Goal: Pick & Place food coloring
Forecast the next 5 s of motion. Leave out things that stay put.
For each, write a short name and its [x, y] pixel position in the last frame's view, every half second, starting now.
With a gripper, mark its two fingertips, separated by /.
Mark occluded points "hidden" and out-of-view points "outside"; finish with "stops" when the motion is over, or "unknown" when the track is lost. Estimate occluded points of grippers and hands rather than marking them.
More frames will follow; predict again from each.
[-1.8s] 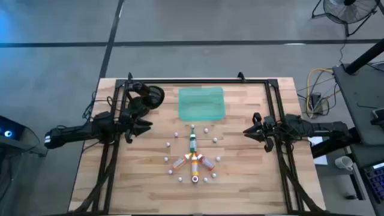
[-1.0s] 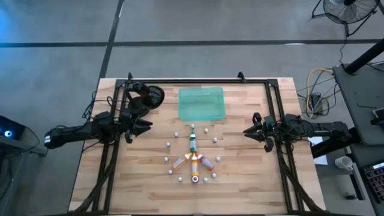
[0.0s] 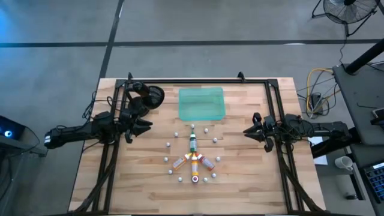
robot's right gripper: [244, 135]/[243, 133] [244, 135]/[243, 133] [244, 135]/[243, 133] [243, 130]/[242, 128] [246, 111]/[245, 110] [240, 110]/[240, 110] [241, 107]/[241, 107] [235, 111]/[235, 110] [229, 129]/[231, 126] [218, 139]/[223, 134] [214, 143]/[219, 138]

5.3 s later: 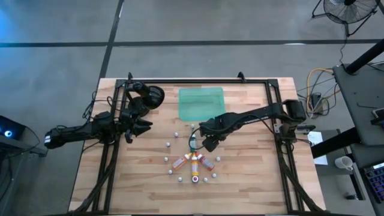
robot's right gripper: [213, 141]/[218, 137] [213, 141]/[218, 137] [213, 141]/[217, 138] [213, 141]/[217, 138] [213, 141]/[215, 139] [213, 141]/[215, 139] [215, 140]/[216, 138] [217, 111]/[219, 110] [216, 111]/[217, 110] [216, 115]/[218, 114] [216, 116]/[219, 112]

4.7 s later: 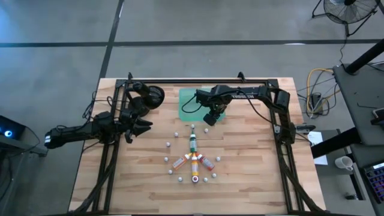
robot's right gripper: [216, 116]/[218, 113] [216, 113]/[219, 108] [214, 125]/[217, 120] [226, 150]/[224, 143] [221, 164]/[219, 157] [220, 162]/[217, 155] [220, 162]/[218, 155] stops

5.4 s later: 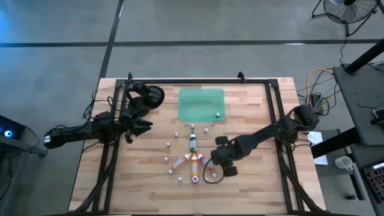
robot's right gripper: [220, 162]/[218, 156] [219, 162]/[218, 157] [219, 159]/[219, 158] [215, 117]/[216, 115] [211, 104]/[212, 103] [216, 105]/[217, 104] [217, 109]/[218, 106] [217, 105]/[219, 99] [219, 132]/[218, 125] [220, 153]/[218, 146] [208, 136]/[208, 129]

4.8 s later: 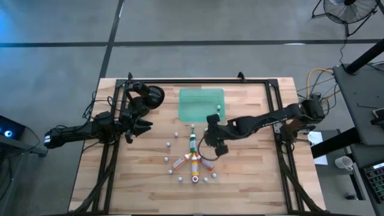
robot's right gripper: [207, 138]/[206, 131] [206, 136]/[208, 130] [207, 136]/[209, 130] [206, 136]/[206, 129] [206, 134]/[206, 127] [206, 136]/[206, 129] [206, 134]/[206, 129] [205, 131]/[205, 128] [204, 101]/[205, 99] [213, 101]/[214, 99] [213, 104]/[214, 102]

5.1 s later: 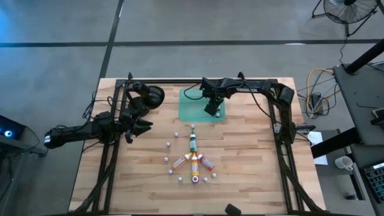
robot's right gripper: [213, 104]/[214, 101] [215, 104]/[217, 100] [214, 98]/[217, 93] [204, 123]/[201, 117] [209, 143]/[206, 137] [216, 164]/[213, 159] [219, 180]/[213, 172] [219, 180]/[214, 172] [217, 180]/[213, 173] [215, 179]/[212, 172] [212, 178]/[211, 174]

